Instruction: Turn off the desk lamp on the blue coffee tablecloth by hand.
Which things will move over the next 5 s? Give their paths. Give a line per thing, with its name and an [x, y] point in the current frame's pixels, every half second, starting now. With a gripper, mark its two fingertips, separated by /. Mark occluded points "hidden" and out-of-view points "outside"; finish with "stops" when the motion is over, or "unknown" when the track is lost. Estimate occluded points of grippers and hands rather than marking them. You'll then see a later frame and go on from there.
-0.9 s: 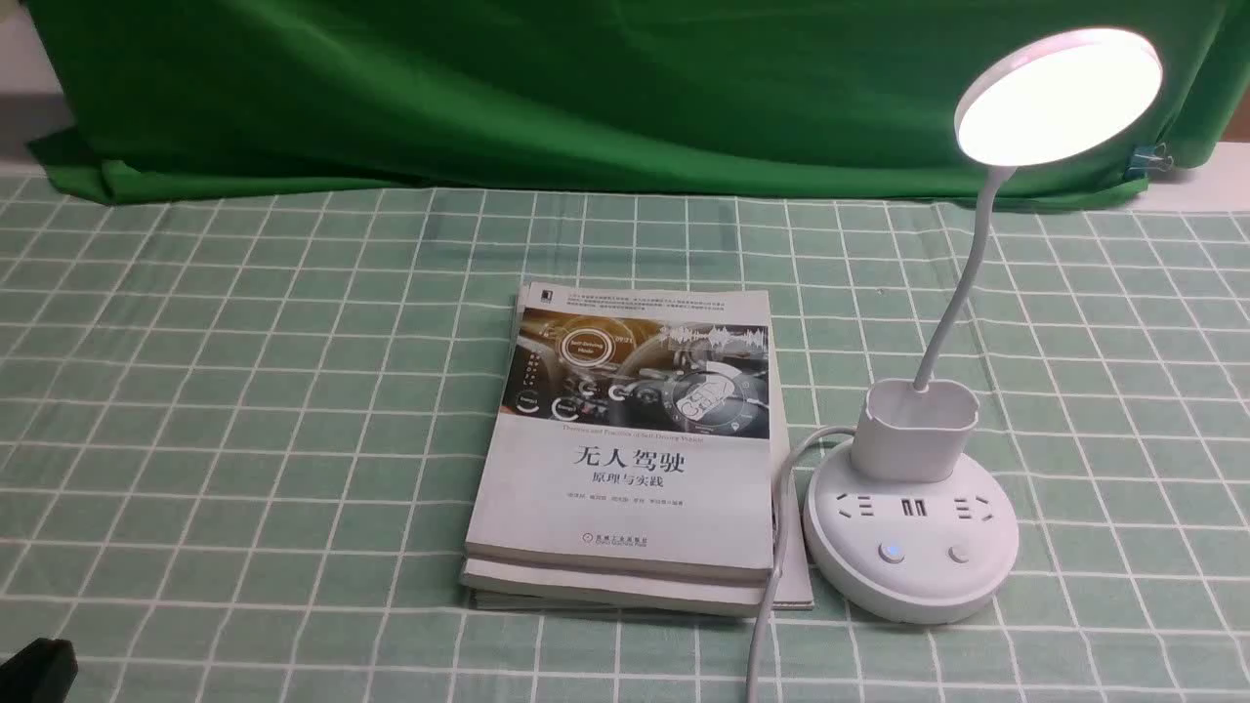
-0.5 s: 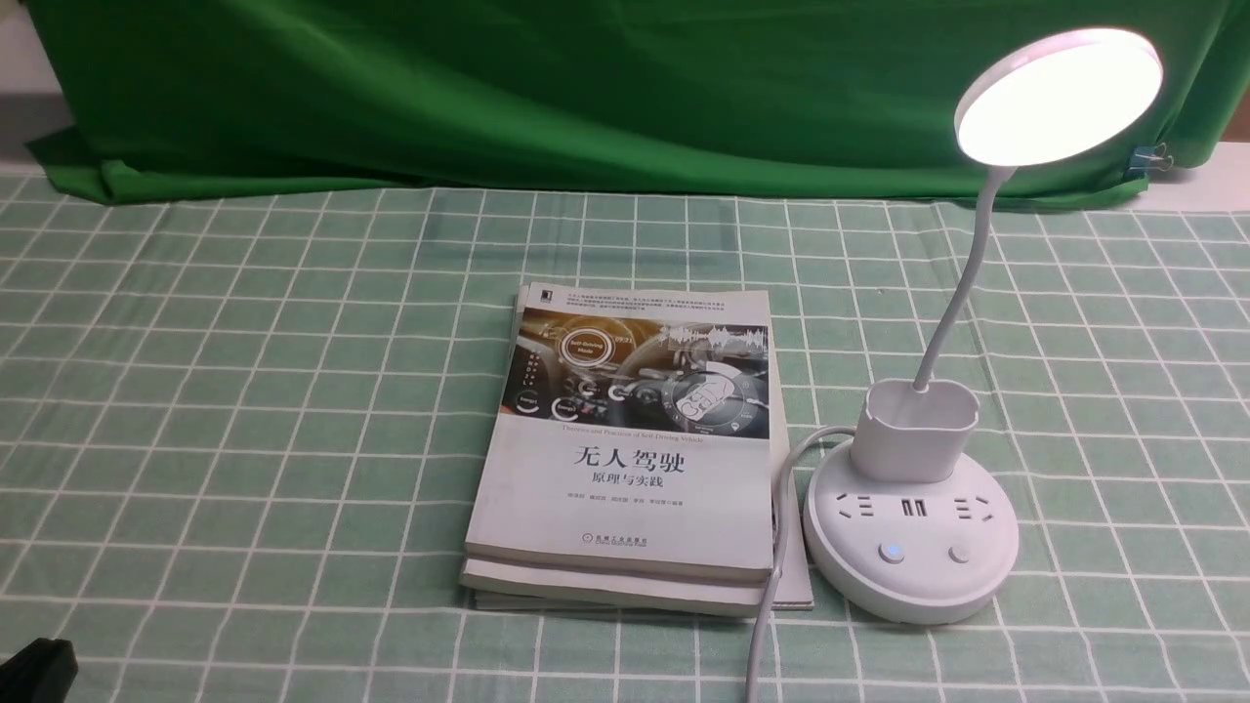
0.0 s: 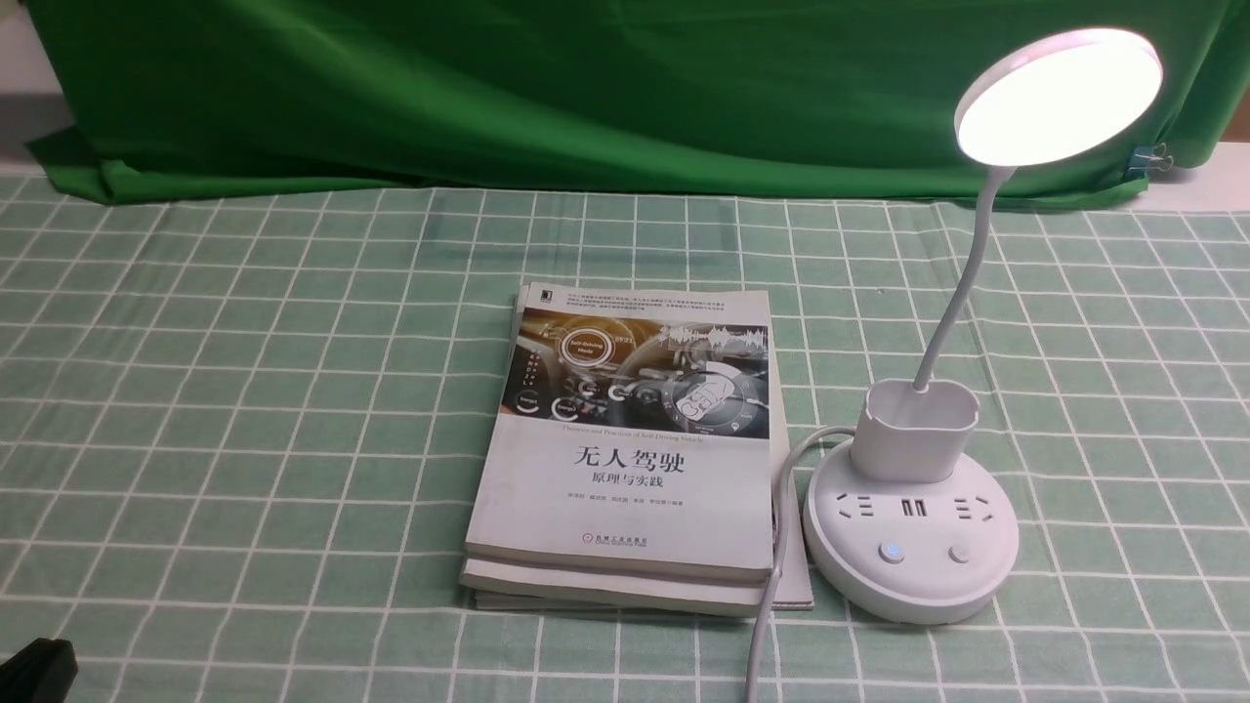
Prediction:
robot's right gripper: outside outside outside [1040, 519]/[1050, 517] [964, 538]/[969, 536] [964, 522]/[970, 520] [957, 549]/[963, 547] [967, 527]/[973, 526] [960, 546]/[966, 545] [969, 518]/[975, 517] [1026, 513]/[1032, 512]

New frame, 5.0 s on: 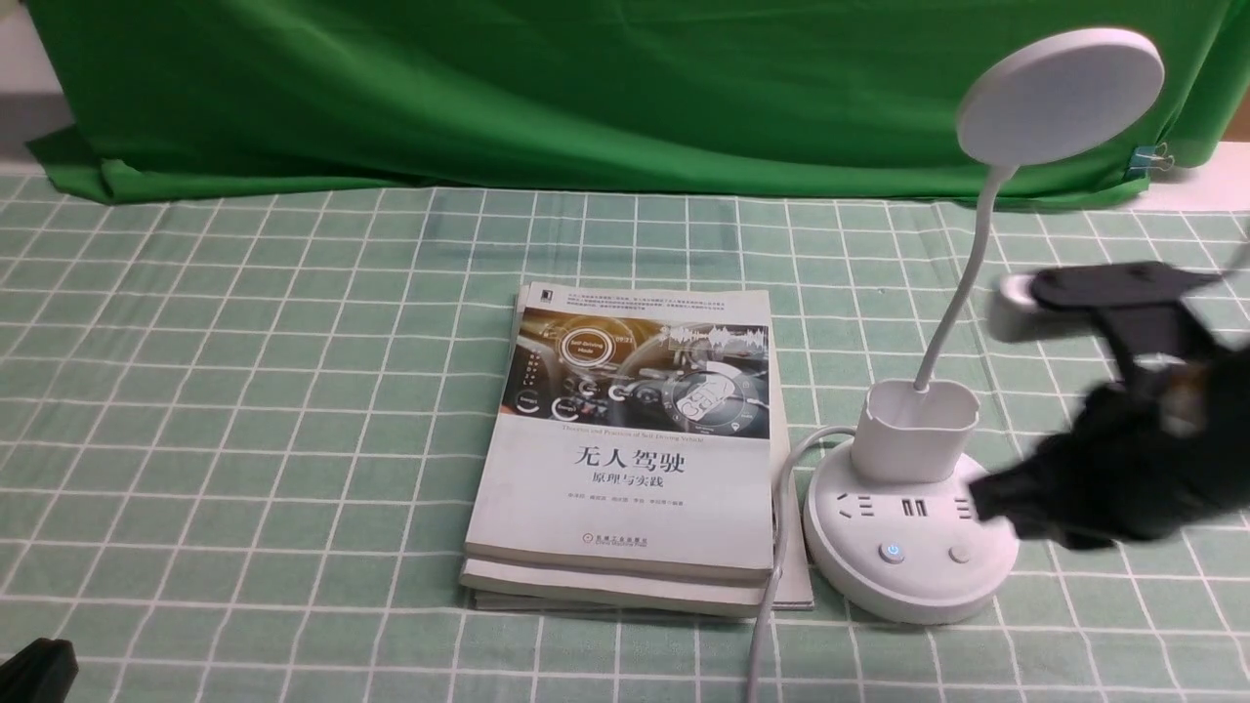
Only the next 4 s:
robot's right gripper: [1026, 513]/[1032, 512] [1196, 480]/[1212, 477] outside outside outside outside outside stops

